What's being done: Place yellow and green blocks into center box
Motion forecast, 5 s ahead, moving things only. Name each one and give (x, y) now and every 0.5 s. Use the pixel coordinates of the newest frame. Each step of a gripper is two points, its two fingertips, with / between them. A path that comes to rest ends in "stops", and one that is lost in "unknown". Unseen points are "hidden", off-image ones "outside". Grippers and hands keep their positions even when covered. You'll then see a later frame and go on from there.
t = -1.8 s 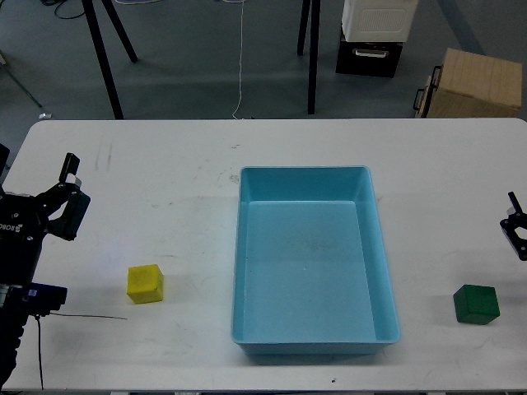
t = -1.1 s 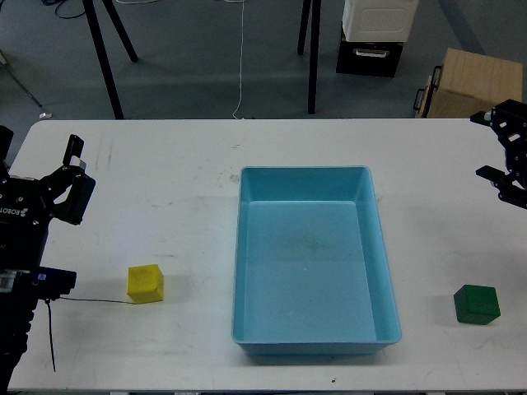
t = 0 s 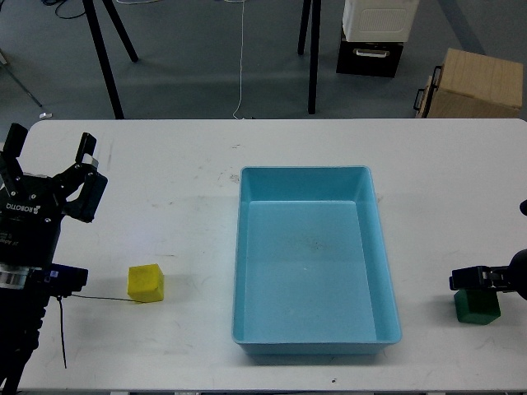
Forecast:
green block: (477, 304) (477, 303) (461, 264) (366, 201) (320, 243) (282, 276) stops
robot's left gripper: (28, 126)/(92, 137) (41, 128)/(104, 140) (41, 128)/(104, 140) (42, 128)/(105, 141) (42, 126)/(105, 139) (42, 117)/(106, 130) (44, 117)/(107, 130) (45, 121)/(107, 134) (12, 117)/(78, 125) outside/(58, 95) (118, 32)/(144, 104)
robot's right gripper: (454, 286)/(502, 290) (457, 298)/(479, 300) (461, 274)/(461, 274) (308, 224)/(313, 225) (275, 245)/(322, 245) (358, 96)/(395, 126) outside/(429, 54) outside/(518, 142) outside/(494, 200) outside/(502, 199) outside/(502, 191)

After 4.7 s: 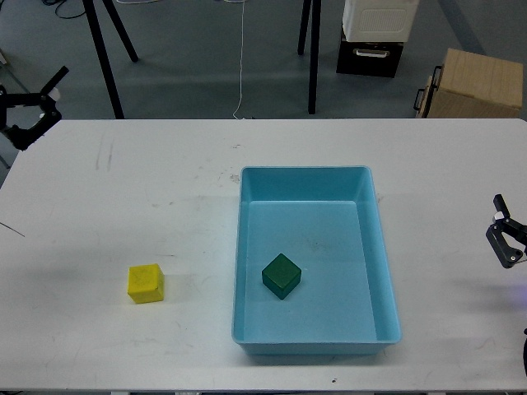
yellow block: (146, 284) (146, 284) (146, 284) (146, 284) (146, 284) (145, 282) (146, 275) (153, 267) (190, 177) (304, 223) (313, 278)
robot's left gripper: outside/(55, 73) (212, 99)/(194, 149) (193, 251)/(148, 239) (160, 270)/(115, 261) (157, 279)/(112, 274) (158, 280)/(114, 276) (163, 285)/(134, 282) (156, 274)/(146, 273) (167, 213)/(167, 213) (305, 232)/(305, 231) (322, 298)/(288, 276)
robot's right gripper: outside/(501, 197) outside/(501, 190) outside/(499, 192) outside/(500, 193) outside/(500, 195) outside/(500, 196) outside/(501, 199) outside/(504, 200) outside/(514, 199) outside/(525, 198) outside/(521, 200)

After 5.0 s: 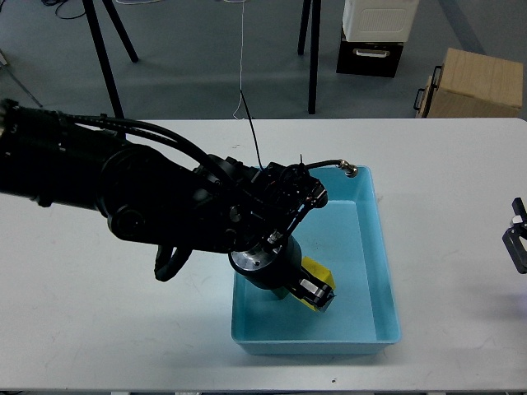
yellow block: (313, 283) (338, 190) (343, 227) (348, 263) (348, 283) (344, 284) (351, 272) (351, 277) (350, 282) (346, 274) (343, 266)
robot's left gripper: (323, 300)/(287, 276) (352, 203)/(309, 192) (343, 252)/(333, 249) (353, 293)/(332, 278) (360, 305)/(316, 278) (350, 301)/(322, 283) (346, 280)/(342, 278) (361, 301)/(324, 279) (361, 303)/(324, 280) (357, 289)/(319, 267) (354, 284)/(316, 262)

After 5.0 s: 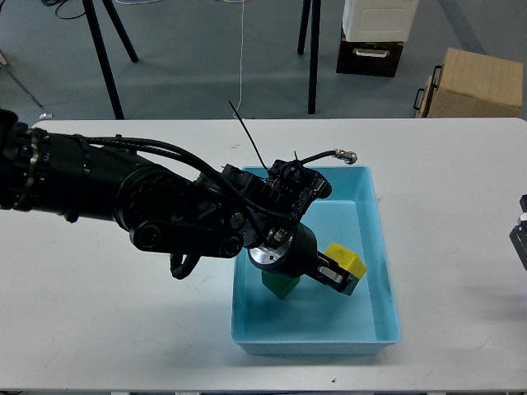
yellow block: (343, 266) (345, 265) (346, 266) (334, 259) (338, 254) (338, 255) (340, 292) stops
robot's left gripper: (354, 284)/(316, 262) (356, 283)/(318, 261) (355, 283)/(321, 263) (325, 270)/(325, 270) (335, 262)/(332, 259) (344, 270)/(322, 255) (348, 273)/(316, 252) (386, 247)/(344, 229) outside/(332, 31) outside outside/(64, 127)
robot's right gripper: outside outside outside outside outside outside outside outside outside outside/(522, 207) outside/(520, 215)

